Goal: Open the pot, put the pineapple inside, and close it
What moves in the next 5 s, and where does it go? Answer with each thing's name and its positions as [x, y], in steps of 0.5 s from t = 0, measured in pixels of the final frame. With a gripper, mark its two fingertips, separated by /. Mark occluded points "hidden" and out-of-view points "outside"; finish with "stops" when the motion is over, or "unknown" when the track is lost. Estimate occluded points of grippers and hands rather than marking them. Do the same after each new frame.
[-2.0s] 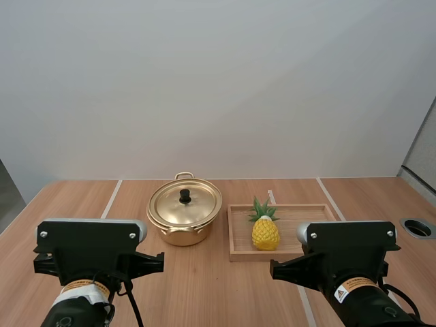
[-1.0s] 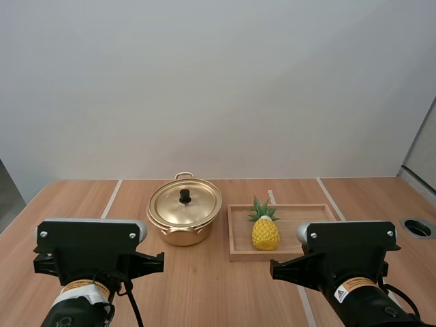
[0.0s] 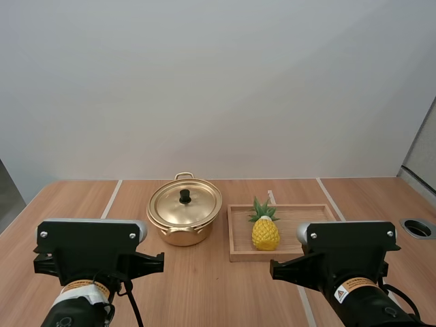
robot's left gripper: [118, 233]/[118, 233] [119, 233]/[119, 233] [119, 200]/[119, 200] [101, 150]/[101, 150] [64, 76]/[64, 76] outside outside [138, 14]/[138, 14] [151, 52]/[151, 52] [136, 49]/[168, 55] [144, 72]/[179, 77]
robot's right gripper: [308, 245]/[308, 245] [308, 245]/[308, 245] [312, 221]/[312, 221] [332, 154]/[332, 154] [348, 123]/[348, 123] [359, 59]/[359, 59] [357, 4]/[357, 4] [339, 46]/[339, 46] [321, 82]/[321, 82] [317, 88]/[322, 87] [307, 94]/[330, 89]

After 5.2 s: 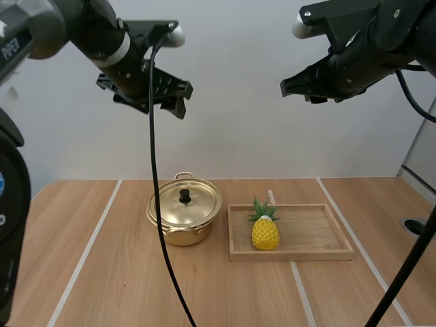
gold pot lid with black knob: [185, 202] [185, 202] [185, 202] [185, 202] [185, 202] [185, 203] [175, 166] [163, 121] [147, 65] [125, 17] hidden
robot's left gripper: [151, 113]/[184, 117] [162, 164]/[190, 169] [169, 175]/[196, 178] [175, 189]/[200, 191] [175, 194]/[200, 196] [183, 195]/[192, 196] [182, 187]/[191, 188] [160, 98]/[171, 100] [145, 51]/[160, 54] outside outside
robot's right gripper: [307, 95]/[330, 90] [312, 98]/[313, 98] [312, 99]/[312, 99] [309, 104]/[309, 104] [309, 104]/[309, 104] [309, 104]/[309, 104] [309, 105]/[309, 105] [309, 105]/[309, 105] [303, 103]/[303, 103] [305, 96]/[305, 96] [307, 86]/[307, 86]

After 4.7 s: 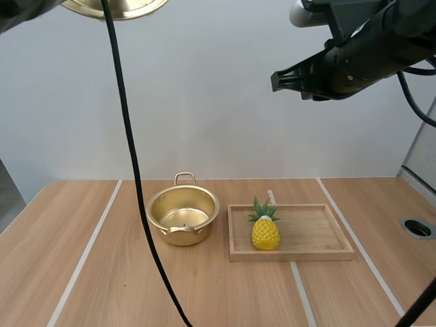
yellow toy pineapple: [265, 227] [265, 227] [265, 227] [265, 227] [265, 227] [265, 227] [265, 227] [265, 227] [265, 227] [268, 226] [270, 206]
robot's right gripper: [306, 91]/[306, 91] [307, 85]/[307, 85] [277, 104]/[277, 104] [276, 123]/[276, 123] [261, 139]/[294, 135] [257, 196]/[288, 193] [244, 215]/[273, 213] [250, 221]/[278, 217] [250, 232]/[277, 228] [253, 238]/[277, 234] [254, 234]/[278, 230]

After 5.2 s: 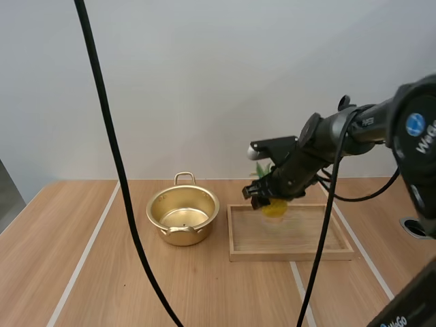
yellow toy pineapple: [270, 193] [279, 152] [287, 112] [281, 93] [259, 94] [211, 127] [186, 158] [187, 183] [187, 199] [183, 203] [181, 202]
robot's right gripper: [255, 203]/[280, 198] [263, 136]/[293, 129] [265, 115]/[299, 107] [263, 102]/[296, 97] [223, 108]/[254, 96] [189, 146]/[215, 128] [171, 177]/[195, 160] [178, 201]/[199, 185] [181, 211]/[201, 196] [181, 217]/[200, 202] [180, 216]/[200, 202]

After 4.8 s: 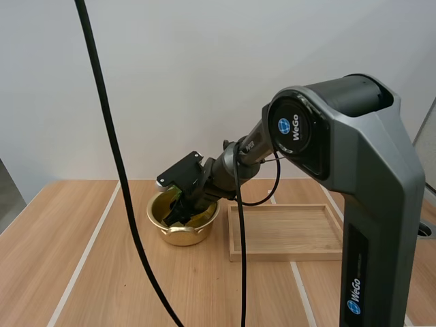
robot's left gripper: outside outside outside outside outside outside outside outside outside outside [156, 43]/[172, 47]
robot's right gripper: [181, 217]/[200, 202] [178, 218]/[198, 205] [175, 225]/[196, 213] [169, 223]/[193, 210] [149, 180]/[175, 168] [190, 125]/[218, 115] [254, 51]/[288, 45] [298, 48]/[313, 46] [317, 92]/[317, 92] [317, 128]/[317, 128] [317, 129]/[317, 129]

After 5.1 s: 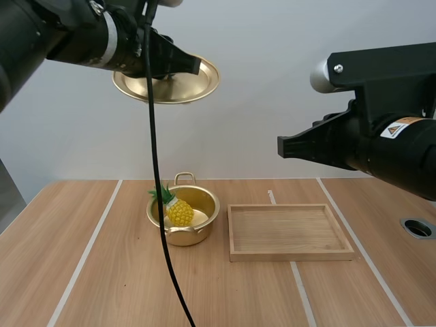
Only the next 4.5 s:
gold pot lid with black knob: [166, 78] [172, 125] [175, 146] [178, 167] [180, 186] [180, 197] [181, 201] [181, 202] stops
robot's left gripper: [161, 55]/[176, 59] [171, 114]/[183, 117] [177, 152]/[188, 155] [181, 161]/[192, 164] [178, 174]/[188, 177] [180, 188]/[190, 191] [184, 196]/[194, 199] [184, 200]/[194, 202] stops

